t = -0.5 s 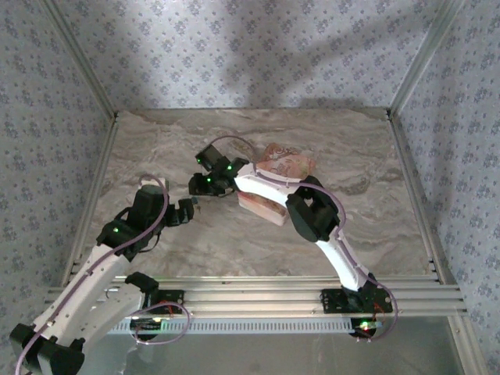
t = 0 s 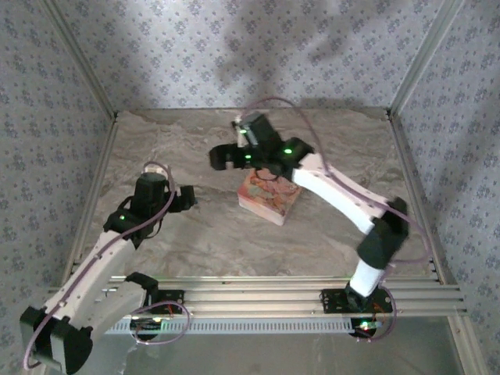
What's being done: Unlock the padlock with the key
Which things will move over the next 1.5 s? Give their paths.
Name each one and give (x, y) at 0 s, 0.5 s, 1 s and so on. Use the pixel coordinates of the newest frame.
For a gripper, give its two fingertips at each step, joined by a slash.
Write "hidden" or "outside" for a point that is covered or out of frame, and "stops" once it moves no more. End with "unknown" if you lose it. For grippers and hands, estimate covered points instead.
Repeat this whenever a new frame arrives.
robot's left gripper: (158, 192)/(187, 190) (141, 178)/(170, 177) (140, 189)/(168, 187) (141, 183)/(167, 180)
robot's right gripper: (214, 158)/(242, 155) (322, 180)/(350, 185) (341, 189)/(369, 193) (337, 184)/(363, 187)

